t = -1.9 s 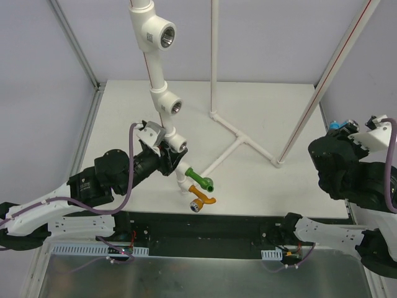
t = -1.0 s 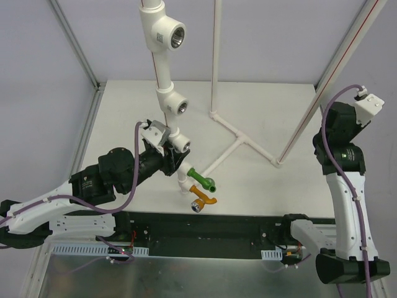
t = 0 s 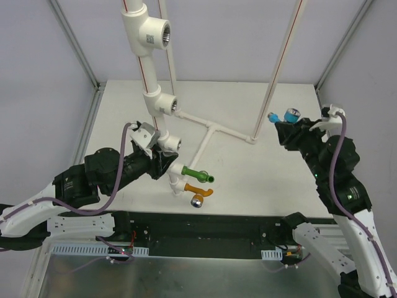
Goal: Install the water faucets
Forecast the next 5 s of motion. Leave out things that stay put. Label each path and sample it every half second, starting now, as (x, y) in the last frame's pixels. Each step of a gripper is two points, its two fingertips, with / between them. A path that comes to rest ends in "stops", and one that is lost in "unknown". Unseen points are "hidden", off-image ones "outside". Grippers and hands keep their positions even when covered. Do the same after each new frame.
blue faucet with chrome knob: (286, 119) (246, 147) (209, 171) (204, 165) (206, 153) (205, 149) (204, 147) (202, 148) stops
robot's right gripper: (278, 122)/(284, 123) (259, 141)/(262, 139) (209, 171)/(211, 164) (218, 157)/(222, 151) (204, 158)/(208, 151) (203, 154)/(208, 146) (201, 153)/(206, 146) (200, 156)/(205, 148) (201, 155)/(206, 148) (199, 154)/(204, 147) (198, 154)/(203, 146)

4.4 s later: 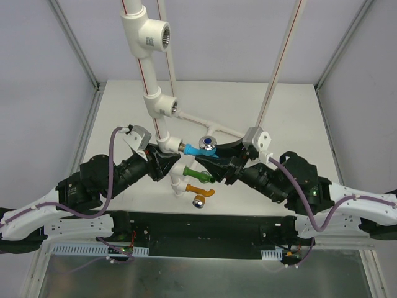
robot's right gripper: (200, 155)/(204, 148) (198, 154)/(203, 146) (198, 157)/(203, 149) (198, 155)/(202, 146) (197, 156)/(201, 147) (197, 154)/(200, 145) (197, 156)/(200, 149) (197, 160)/(199, 157) stops

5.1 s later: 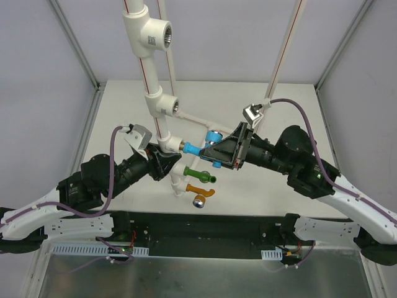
blue faucet with chrome knob: (206, 148) (207, 151) (207, 153) (206, 153) (202, 157) (200, 159) (202, 156) (205, 152) (207, 144) (208, 140) (213, 151)
robot's right gripper: (201, 153)/(201, 155) (204, 155)/(207, 150) (206, 159)/(209, 151) (206, 157)/(209, 148) (204, 157)/(206, 149) (205, 156)/(206, 149) (205, 154)/(206, 146) (205, 154)/(208, 145) (205, 151)/(208, 145) (203, 145)/(205, 146) (205, 148)/(204, 152)

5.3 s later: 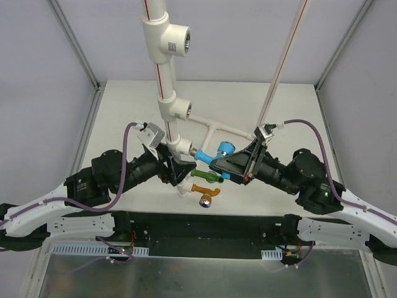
blue faucet with chrome knob: (216, 159) (232, 166) (225, 168) (229, 170) (228, 172) (228, 170) (227, 167) (228, 164) stops
white pipe frame with green and orange faucets: (202, 99) (200, 97) (200, 97) (201, 97) (204, 94) (205, 94) (205, 94) (207, 93) stops
robot's left gripper: (184, 151)/(196, 163) (172, 160)/(176, 171) (197, 168)/(198, 175) (202, 162)/(203, 173) (206, 158)/(207, 169) (213, 162)/(213, 165) (213, 160)/(213, 163) (215, 159)/(216, 162) stops
robot's right gripper: (213, 162)/(212, 165) (227, 173)/(228, 171) (219, 176)/(220, 173) (223, 177)/(223, 173) (222, 181)/(222, 176) (220, 178)/(219, 174) (221, 171)/(220, 166) (219, 170)/(219, 166) (220, 166)/(220, 163) stops

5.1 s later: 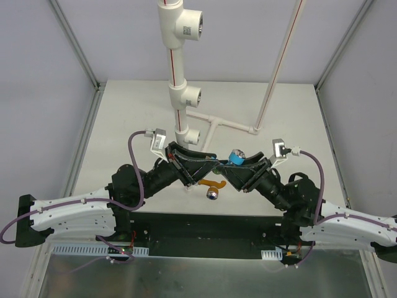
blue faucet with chrome knob: (230, 162) (230, 162) (230, 162) (230, 161) (230, 160) (231, 160) (232, 160) (235, 160) (249, 160) (248, 164) (251, 162)
robot's left gripper: (216, 157)/(217, 161) (216, 157)/(217, 160) (215, 156)/(216, 159) (216, 154)/(217, 157) (216, 155)/(217, 158) (217, 155)/(218, 158) (218, 156)/(220, 159) (216, 154)/(222, 168) (214, 160)/(215, 163) (220, 162)/(220, 162) (224, 168)/(225, 172)
robot's right gripper: (219, 166)/(220, 162) (220, 166)/(220, 162) (219, 168)/(219, 163) (219, 165)/(219, 163) (219, 165)/(220, 162) (220, 164)/(221, 162) (222, 164)/(222, 162) (226, 164)/(228, 162) (241, 163)/(242, 160) (236, 172)/(236, 169) (241, 169)/(241, 166)

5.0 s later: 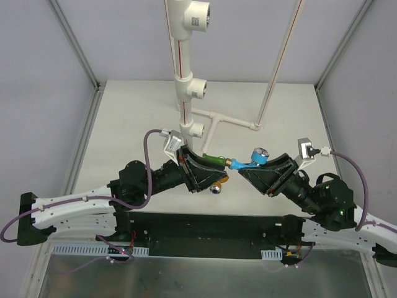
blue faucet with chrome knob: (251, 162) (248, 165) (246, 167) (244, 167) (241, 155) (239, 145) (237, 146) (234, 148) (221, 145) (212, 147) (203, 148)
white pipe frame with green and orange faucets: (211, 88) (211, 88) (211, 88) (211, 88) (211, 88) (211, 88) (209, 88) (207, 88) (197, 93) stops
robot's left gripper: (224, 168)/(226, 173) (226, 168)/(226, 170) (225, 169)/(226, 171) (222, 166)/(225, 177) (185, 162)/(194, 178) (179, 141)/(196, 162) (187, 124)/(206, 139) (195, 129)/(200, 133) (186, 141)/(190, 145) stops
robot's right gripper: (241, 169)/(241, 166) (239, 172)/(239, 169) (237, 175)/(236, 172) (236, 178)/(236, 175) (242, 160)/(245, 155) (233, 152)/(237, 145) (234, 151)/(239, 144) (231, 155)/(235, 148) (215, 152)/(219, 144) (204, 153)/(209, 145) (200, 151)/(204, 143)

